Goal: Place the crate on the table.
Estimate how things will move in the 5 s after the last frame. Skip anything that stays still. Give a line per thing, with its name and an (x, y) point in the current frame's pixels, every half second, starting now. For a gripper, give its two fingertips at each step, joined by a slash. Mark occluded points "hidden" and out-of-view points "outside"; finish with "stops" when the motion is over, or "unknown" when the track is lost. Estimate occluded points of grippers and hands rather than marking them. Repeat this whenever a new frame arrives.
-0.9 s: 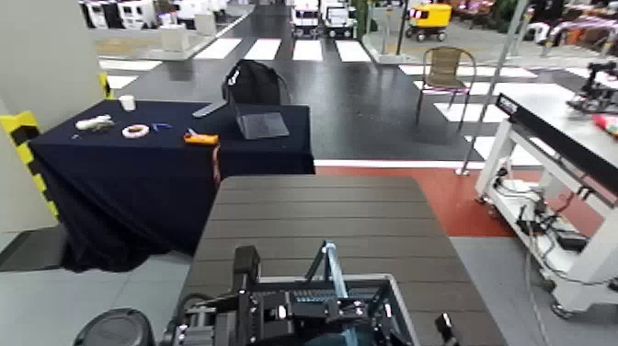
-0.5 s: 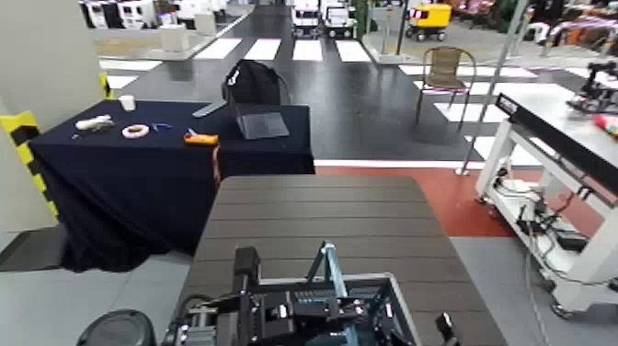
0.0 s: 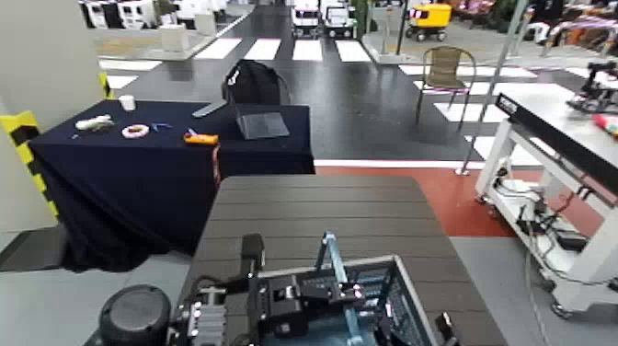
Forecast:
blue plastic crate with handle: (342, 318) (344, 295) (344, 282) (343, 282) (343, 287) (343, 292) stops
robot's left gripper: (362, 293)/(362, 292) (363, 271)/(363, 270) (367, 259)/(367, 258) (363, 258)/(363, 258) (362, 262)/(363, 261) (360, 263)/(363, 258) (345, 257)/(353, 243) (318, 243)/(331, 231) (262, 225)/(286, 216) (218, 228)/(255, 225) (194, 248)/(241, 248)

